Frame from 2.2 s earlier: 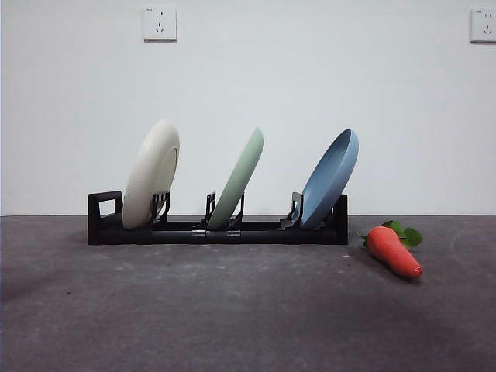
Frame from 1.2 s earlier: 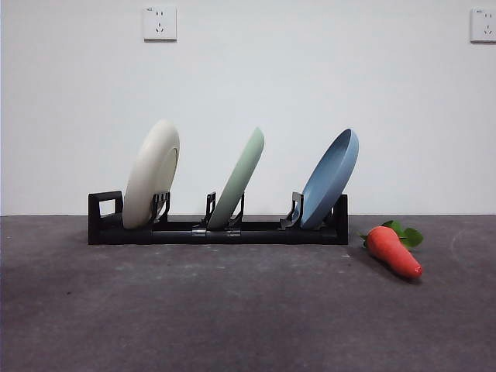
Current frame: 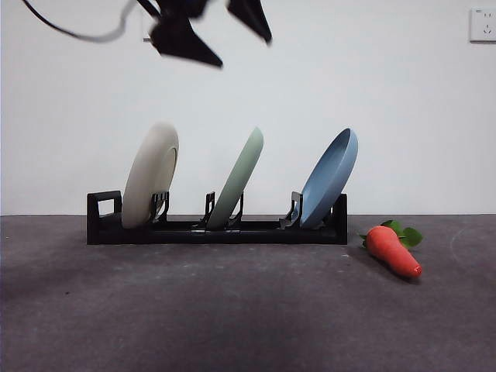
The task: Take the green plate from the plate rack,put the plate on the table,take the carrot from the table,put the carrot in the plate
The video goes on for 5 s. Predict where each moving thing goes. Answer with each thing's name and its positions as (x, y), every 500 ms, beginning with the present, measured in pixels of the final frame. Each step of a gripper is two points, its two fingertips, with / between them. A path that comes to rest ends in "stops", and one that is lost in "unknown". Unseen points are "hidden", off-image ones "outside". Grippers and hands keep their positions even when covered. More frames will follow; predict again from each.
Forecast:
green plate: (236, 178) (236, 178) (236, 177) (237, 149) (226, 80) (212, 104) (215, 222) (218, 265) (219, 270) stops
toy carrot with green leaves: (394, 249) (394, 249) (394, 249) (394, 249) (394, 249) (394, 249) (394, 249) (394, 249) (394, 249) (394, 249) (386, 233)
left gripper: (222, 66)/(270, 43) (234, 135)/(280, 128) (248, 152)/(270, 147) (256, 126)/(259, 122) (253, 81)/(257, 77) outside (219, 217)/(223, 233) (218, 258)/(223, 286) (219, 246)/(229, 295) outside outside
right gripper: outside outside outside outside outside outside outside (422, 55)/(484, 84) (380, 164)/(449, 188) (360, 249)/(419, 256) (367, 239)/(405, 238)

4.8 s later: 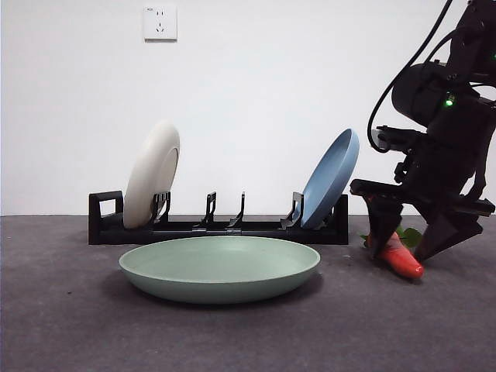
toy carrot with green leaves: (394, 249) (370, 207) (268, 240) (212, 252) (202, 252) stops
right gripper: (373, 258)/(417, 260) (354, 208)/(383, 204) (250, 246)/(280, 239) (200, 219)/(261, 229) (231, 109)/(314, 141) outside outside outside outside outside outside

